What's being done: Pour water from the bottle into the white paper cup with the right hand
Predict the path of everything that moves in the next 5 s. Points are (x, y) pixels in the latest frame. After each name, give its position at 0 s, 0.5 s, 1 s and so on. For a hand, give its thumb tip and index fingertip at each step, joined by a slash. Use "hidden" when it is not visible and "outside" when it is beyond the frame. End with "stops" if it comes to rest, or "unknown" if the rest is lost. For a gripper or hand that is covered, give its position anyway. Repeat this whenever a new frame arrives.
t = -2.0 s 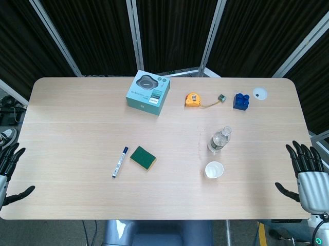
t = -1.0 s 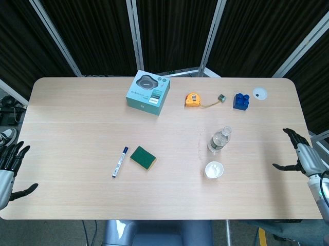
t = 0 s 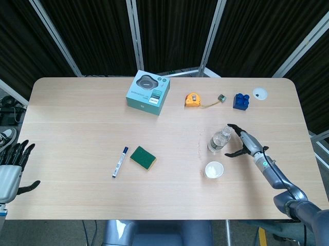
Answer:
clear plastic water bottle: (219, 140) (219, 140) (222, 137) (231, 131) (250, 140) (251, 152) (249, 155) (251, 154) (254, 152) stops
right robot hand: (225, 154)/(228, 125) (215, 150)/(218, 124) (213, 145)/(216, 127) (219, 139)/(223, 127) (244, 149)/(243, 134) (251, 162)/(245, 144) (250, 164)/(243, 146) (250, 163)/(243, 144) stops

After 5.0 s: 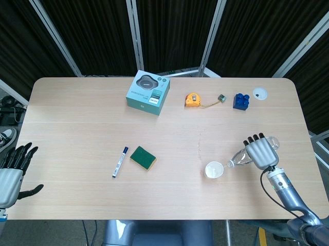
clear plastic water bottle: (254, 152) (254, 152) (253, 152) (252, 153) (247, 152) (237, 143) (221, 136) (211, 138) (213, 139) (216, 141) (216, 141)
right robot hand: (251, 162)/(244, 142) (250, 162)/(243, 142) (250, 162)/(243, 143) (249, 163)/(242, 143) (246, 161)/(239, 143) (231, 152)/(232, 136) (211, 143)/(216, 133) (202, 145)/(206, 134) (204, 146)/(208, 133) (212, 151)/(213, 127) (228, 155)/(228, 123)

